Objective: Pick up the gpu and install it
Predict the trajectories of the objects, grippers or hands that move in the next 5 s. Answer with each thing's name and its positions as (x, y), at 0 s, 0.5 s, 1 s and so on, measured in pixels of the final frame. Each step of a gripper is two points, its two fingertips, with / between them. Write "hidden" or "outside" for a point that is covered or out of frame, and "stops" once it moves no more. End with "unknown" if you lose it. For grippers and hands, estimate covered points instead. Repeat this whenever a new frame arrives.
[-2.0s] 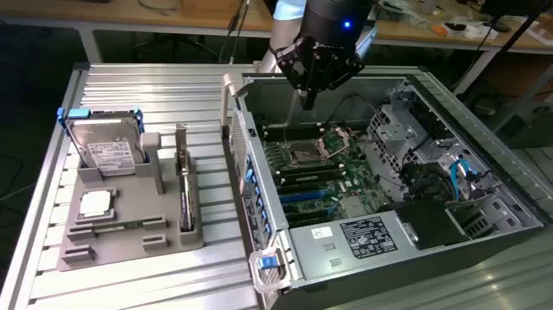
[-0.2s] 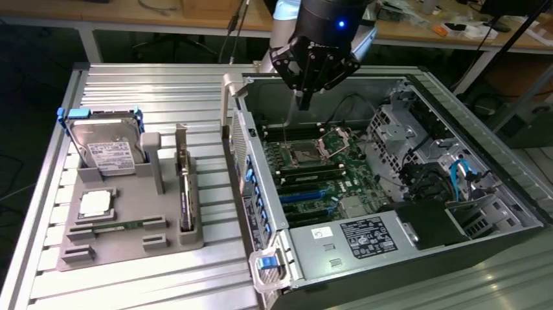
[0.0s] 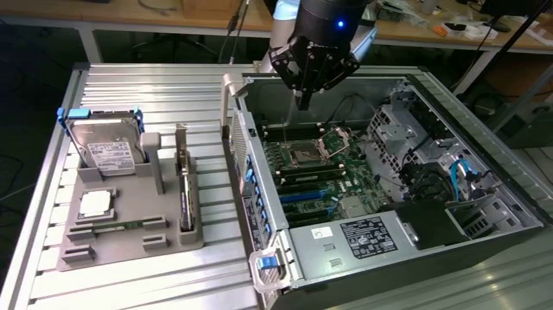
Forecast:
gripper: (301, 105)/(301, 105) (299, 106)/(299, 106) (297, 106)/(297, 106) (296, 106)/(296, 106) (295, 106)/(295, 106) (294, 106)/(294, 106) stops

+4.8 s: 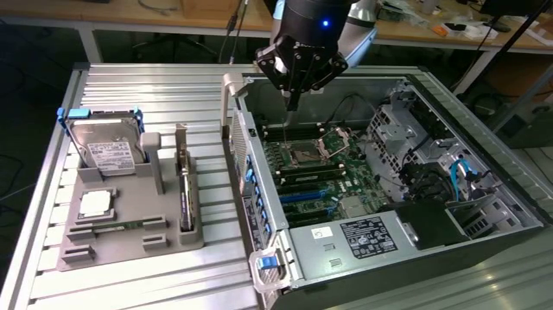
gripper: (291, 106)/(290, 106) (290, 106)/(289, 106) (289, 106)/(289, 106) (288, 106)/(288, 106) (287, 106)/(286, 106) (285, 106)/(285, 106) (284, 106)/(283, 106) (282, 106)/(282, 106) stops

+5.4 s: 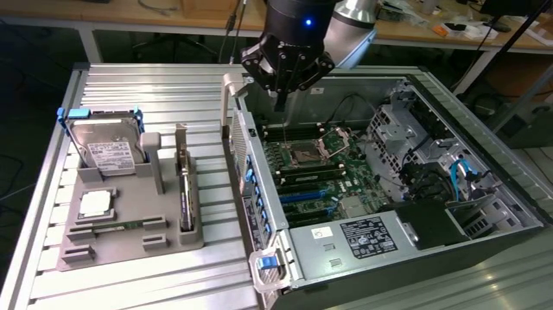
gripper: (278, 107)/(278, 107) (277, 107)/(276, 107) (275, 107)/(275, 107) (273, 107)/(272, 107) (269, 107)/(269, 107) (266, 107)/(265, 107) (261, 107)/(260, 107) (257, 108)/(257, 108) (254, 108)/(254, 108) (252, 108)/(252, 108) (249, 108)/(249, 108)

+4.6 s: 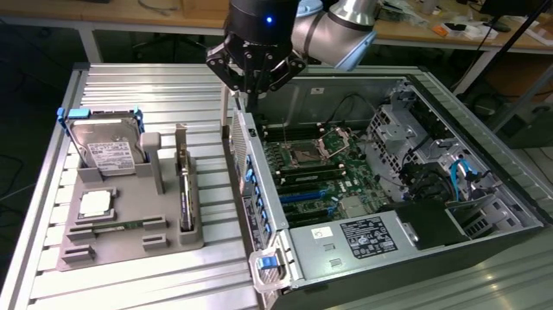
gripper: (252, 108)/(251, 108) (249, 108)/(248, 108) (245, 108)/(245, 108) (242, 108)/(242, 108) (239, 109)/(239, 109) (236, 109)/(235, 109) (232, 109)/(231, 109) (228, 109)/(228, 109) (225, 109)/(224, 109) (221, 110)/(220, 110) (217, 110)/(217, 110)

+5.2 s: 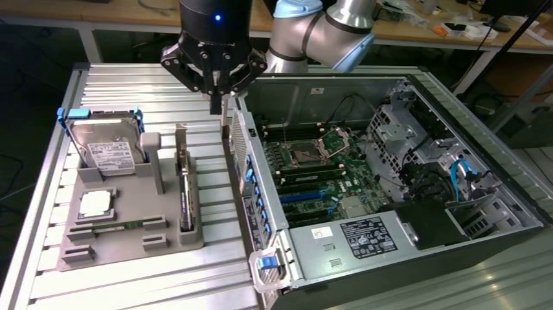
gripper: (217, 110)/(216, 110) (212, 110)/(212, 110) (207, 110)/(206, 110) (202, 111)/(201, 111) (199, 111)/(199, 111) (199, 111)/(199, 111) (199, 111)/(199, 111) (200, 111)/(197, 111) (209, 111)/(189, 111) (215, 110)/(182, 110) (215, 110)/(182, 110)

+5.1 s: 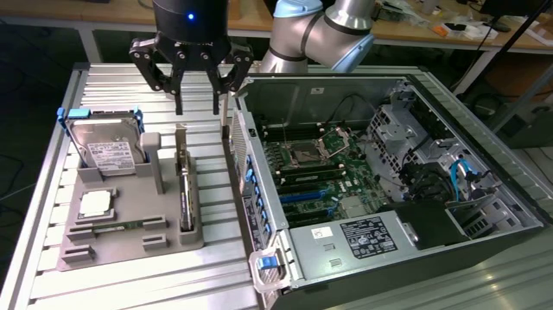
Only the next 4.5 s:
gripper: (214, 110)/(182, 110) (214, 111)/(182, 111) (214, 113)/(183, 113) (213, 116)/(182, 116) (212, 119)/(180, 120) (211, 122)/(179, 123) (210, 126)/(179, 126) (210, 129)/(178, 130) (209, 134)/(178, 135) (209, 140)/(177, 141)

